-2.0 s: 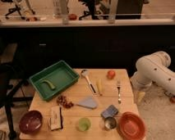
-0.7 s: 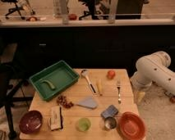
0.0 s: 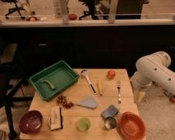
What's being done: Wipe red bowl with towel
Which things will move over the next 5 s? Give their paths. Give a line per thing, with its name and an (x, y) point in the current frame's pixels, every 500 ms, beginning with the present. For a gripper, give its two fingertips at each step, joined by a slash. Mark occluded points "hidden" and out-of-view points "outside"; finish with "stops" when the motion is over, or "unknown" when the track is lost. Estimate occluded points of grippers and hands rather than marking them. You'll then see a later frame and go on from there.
robot's right gripper: (135, 101)/(130, 81) (129, 102)/(124, 81) (120, 102)/(115, 82) (110, 102)/(105, 83) (109, 103)/(103, 84) (105, 104)/(100, 85) (98, 106)/(93, 87) (93, 107)/(90, 89) (90, 109)/(86, 91) (90, 110)/(86, 94) (90, 110)/(87, 98)

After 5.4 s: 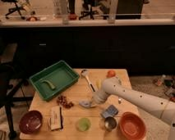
light blue towel: (87, 104) (91, 101) (96, 100) (104, 103) (110, 105) (113, 107) (116, 109) (121, 112) (124, 115) (124, 118) (123, 117)
robot's right gripper: (91, 107)/(90, 102) (93, 102)/(93, 101) (101, 99)/(101, 98) (110, 102)/(110, 101) (117, 107)/(117, 105) (121, 109)/(121, 108) (121, 109)/(121, 108) (126, 113)/(126, 111) (130, 118)/(130, 116) (130, 122)/(130, 121) (132, 118)/(132, 117)

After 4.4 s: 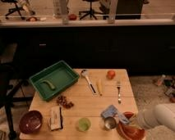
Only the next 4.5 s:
light blue towel: (124, 119) (123, 117) (123, 118) (126, 124) (123, 116) (123, 120) (123, 126) (127, 121) (125, 119) (121, 119)
robot's right gripper: (130, 122)/(130, 121) (132, 120)/(132, 118) (129, 121)/(129, 120) (134, 130)/(134, 129) (130, 120)/(130, 119) (129, 122)/(129, 120) (130, 129)/(130, 128) (135, 124)/(135, 123) (131, 120)/(131, 119) (128, 123)/(128, 122)

